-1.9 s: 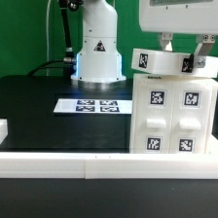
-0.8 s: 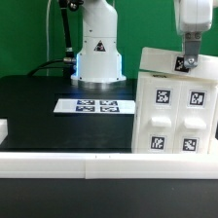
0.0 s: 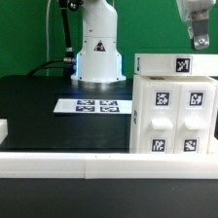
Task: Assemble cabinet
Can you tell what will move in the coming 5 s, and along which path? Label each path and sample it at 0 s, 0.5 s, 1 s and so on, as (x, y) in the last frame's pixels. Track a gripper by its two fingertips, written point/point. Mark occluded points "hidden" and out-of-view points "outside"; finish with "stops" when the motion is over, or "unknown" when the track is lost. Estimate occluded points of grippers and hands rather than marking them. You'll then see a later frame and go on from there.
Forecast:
gripper: (197, 49)/(201, 48) (189, 46)/(204, 46) (179, 45)/outside (166, 46)/outside (163, 46)/outside (171, 47)/(210, 45) (176, 46)/(200, 45) (186, 49)/(188, 49) (186, 53)/(177, 51) (180, 62)/(172, 59) (175, 62)/(171, 60)

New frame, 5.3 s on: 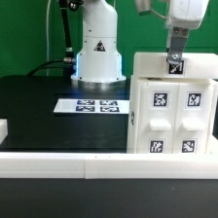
white cabinet top: (177, 66) (175, 66) (176, 67) (178, 67) (176, 68) (175, 68) (178, 68) (181, 67) (183, 67) (181, 71) (181, 71)
white cabinet body with doors: (171, 121) (171, 121) (171, 122) (172, 121) (173, 121) (175, 122) (177, 121) (178, 122) stops
gripper: (174, 62)/(171, 60) (168, 61)/(174, 60) (160, 61)/(182, 63) (157, 60)/(190, 64) (157, 60)/(194, 64) (161, 62)/(198, 64) (165, 62)/(198, 64) (173, 63)/(193, 63) (184, 63)/(188, 63) (189, 63)/(187, 63) (193, 52)/(196, 49)

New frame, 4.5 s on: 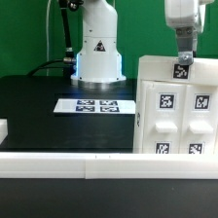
gripper: (189, 63)/(187, 63) (193, 52)/(196, 49) (195, 49)/(204, 45) (185, 46)/outside (178, 47)/outside (169, 48)/outside (171, 48)/outside (177, 52)/(204, 52) (177, 54)/(191, 53) (174, 65)/(185, 63) (172, 65)/(181, 64)

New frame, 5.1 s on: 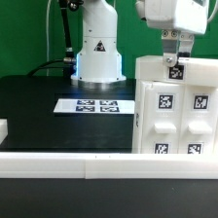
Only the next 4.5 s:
white cabinet top: (178, 71) (177, 71) (180, 72) (182, 71) (183, 71) (183, 71) (182, 70) (183, 69) (182, 69) (176, 70)
white cabinet body with doors: (177, 123) (175, 123) (175, 123) (177, 123) (179, 123) (179, 122) (179, 122) (179, 121) (177, 120) (172, 121)
gripper: (172, 65)/(181, 64) (168, 65)/(181, 64) (161, 64)/(189, 65) (164, 63)/(201, 65) (163, 63)/(202, 65) (167, 64)/(202, 66) (172, 64)/(200, 66) (178, 64)/(195, 66) (185, 63)/(190, 65) (189, 63)/(194, 67)

